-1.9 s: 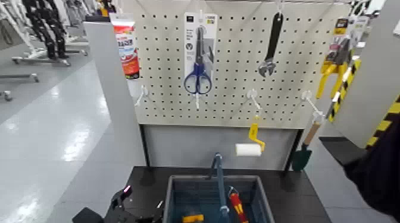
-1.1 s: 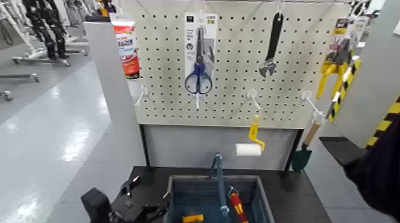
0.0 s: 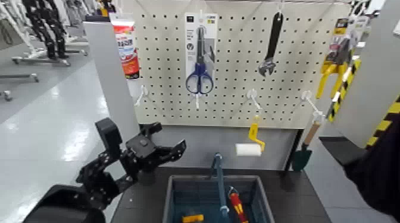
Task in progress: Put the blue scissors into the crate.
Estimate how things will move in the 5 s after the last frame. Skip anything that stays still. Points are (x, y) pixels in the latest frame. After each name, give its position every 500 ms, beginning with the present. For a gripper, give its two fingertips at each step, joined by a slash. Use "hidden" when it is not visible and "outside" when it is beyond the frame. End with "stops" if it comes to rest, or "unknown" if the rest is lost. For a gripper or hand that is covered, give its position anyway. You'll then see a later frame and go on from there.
blue scissors in white packaging: (201, 54) (201, 54) (201, 54) (201, 54) (201, 54) (201, 53) (201, 51) (200, 48) (199, 40) (198, 36) (207, 60)
robot's left gripper: (161, 127)/(184, 144) (166, 106)/(189, 124) (170, 84)/(194, 103) (177, 64)/(200, 85) (183, 50)/(205, 73) (195, 49)/(208, 63) (201, 52)/(202, 53) (200, 51)/(201, 52) (197, 35)/(198, 36) (198, 34)/(199, 35) (210, 59)/(211, 60)

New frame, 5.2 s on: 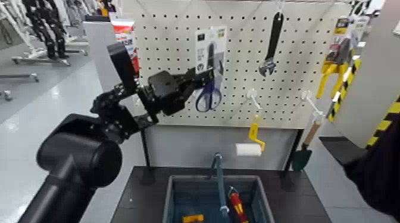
blue scissors in white packaging: (210, 70) (205, 101) (201, 122) (199, 139) (198, 155) (197, 171) (197, 180) (203, 197) (212, 216) stops
robot's left gripper: (210, 73)/(211, 73) (205, 103)/(206, 103) (201, 123)/(202, 123) (200, 141)/(200, 141) (197, 156)/(198, 157) (197, 170)/(197, 170) (199, 177)/(199, 178) (195, 177)/(202, 184) (185, 174)/(201, 190) (165, 165)/(189, 184) (124, 187)/(158, 201)

